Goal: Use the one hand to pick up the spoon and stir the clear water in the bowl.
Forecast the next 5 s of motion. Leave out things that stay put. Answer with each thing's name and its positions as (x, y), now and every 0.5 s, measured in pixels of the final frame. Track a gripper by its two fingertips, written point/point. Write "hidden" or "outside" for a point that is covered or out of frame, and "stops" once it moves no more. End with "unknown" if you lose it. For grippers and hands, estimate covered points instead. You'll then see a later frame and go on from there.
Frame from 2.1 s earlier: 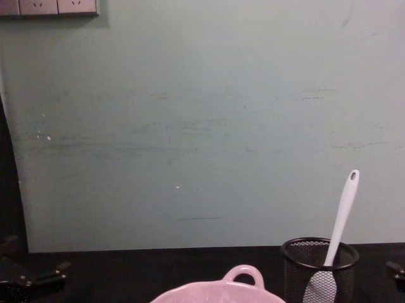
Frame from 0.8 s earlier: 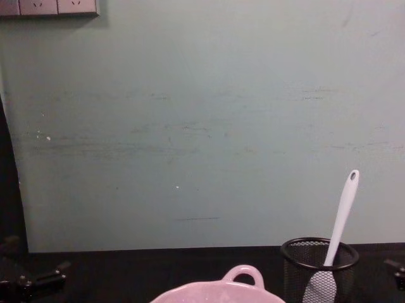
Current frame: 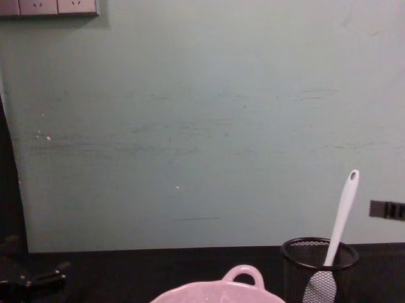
white silicone spatula: (331, 252) (331, 252) (331, 252) (331, 252) (331, 252) (331, 252) (331, 252) (330, 251) (330, 243) (332, 215) (321, 170)
robot's right gripper: (375, 210)/outside (333, 191)/(367, 207) (318, 189)/(353, 205) (317, 189)/(352, 204) (314, 186)/(349, 201) (313, 186)/(348, 200) (319, 189)/(341, 197) (329, 192)/(335, 195) (330, 189)/(335, 191) (329, 157)/(334, 157) (316, 104)/(321, 104)

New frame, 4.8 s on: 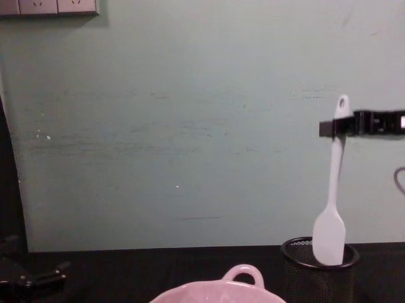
white silicone spatula: (333, 189) (304, 141) (251, 188) (228, 238) (220, 267) (195, 265) (197, 252) (223, 246) (225, 271) (185, 284) (189, 262)
robot's right gripper: (324, 128)/(329, 128) (295, 76)/(300, 77) (237, 112)/(241, 112) (210, 169)/(215, 168) (208, 197)/(212, 195) (184, 201)/(189, 200) (182, 188)/(187, 187) (207, 185)/(212, 183) (207, 203)/(212, 200) (164, 219)/(169, 216) (158, 196)/(164, 194)

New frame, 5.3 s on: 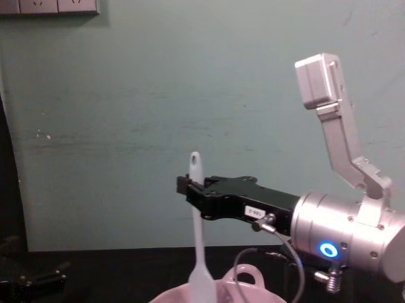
white silicone spatula: (199, 244) (197, 256) (195, 268) (203, 264) (217, 250) (221, 247) (218, 251) (216, 255) (222, 260) (214, 274) (199, 280)
robot's right gripper: (182, 183)/(188, 181) (208, 188)/(214, 185) (190, 201)/(196, 198) (172, 190)/(178, 188) (196, 183)/(202, 181) (207, 193)/(212, 191) (177, 210)/(182, 207) (181, 199)/(187, 197) (208, 194)/(214, 191) (194, 211)/(199, 208) (161, 205)/(167, 203)

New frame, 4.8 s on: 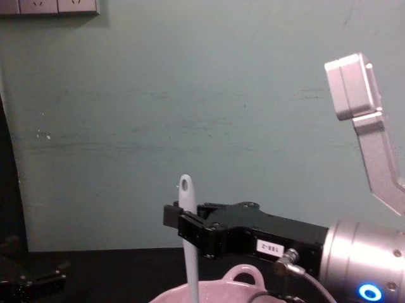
white silicone spatula: (193, 283) (207, 276) (221, 269) (235, 263) (225, 257) (214, 251) (227, 224) (249, 185) (281, 175) (309, 183) (330, 199)
robot's right gripper: (171, 214)/(177, 211) (164, 196)/(170, 194) (192, 186)/(198, 184) (216, 198)/(222, 196) (184, 203)/(190, 201) (191, 188)/(196, 186) (213, 155)/(219, 154) (236, 118)/(241, 118) (294, 94)/(299, 95) (329, 114)/(335, 116) (336, 135)/(341, 137)

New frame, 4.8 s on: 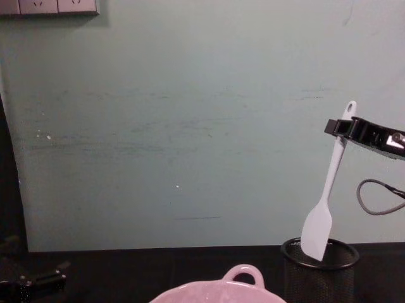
white silicone spatula: (327, 189) (334, 215) (337, 229) (338, 239) (339, 247) (338, 249) stops
robot's right gripper: (331, 126)/(336, 128) (342, 152)/(347, 155) (346, 169)/(351, 172) (353, 174)/(358, 177) (348, 184)/(353, 186) (346, 188)/(351, 191) (341, 185)/(354, 191) (332, 181)/(363, 195) (341, 188)/(380, 205) (369, 198)/outside (402, 200)/outside

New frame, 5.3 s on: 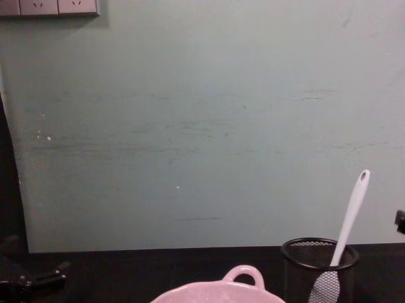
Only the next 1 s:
robot's right gripper: (403, 214)/outside (388, 234)/outside (387, 232)/outside

